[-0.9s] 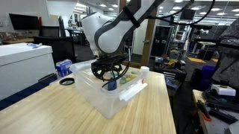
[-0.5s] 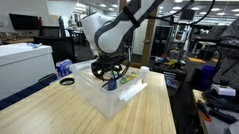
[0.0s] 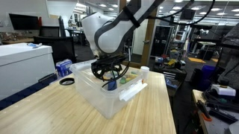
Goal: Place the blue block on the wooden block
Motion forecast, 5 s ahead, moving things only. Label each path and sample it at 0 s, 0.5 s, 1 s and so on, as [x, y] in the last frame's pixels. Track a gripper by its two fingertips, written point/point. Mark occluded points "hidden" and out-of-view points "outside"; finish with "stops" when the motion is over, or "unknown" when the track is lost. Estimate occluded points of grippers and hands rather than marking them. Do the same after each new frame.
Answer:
blue block: [112, 84] [112, 84] [112, 84] [112, 84] [112, 84] [113, 84] [110, 80] [111, 68] [122, 51] [126, 54] [125, 67]
gripper: [118, 76]/[104, 80] [118, 76]/[104, 80] [118, 76]/[104, 80] [118, 76]/[104, 80] [117, 78]/[103, 82] [118, 85]/[107, 89] [115, 84]/[107, 87] [111, 69]/[102, 71] [120, 46]/[112, 46] [135, 61]/[128, 61] [128, 71]/[120, 71]

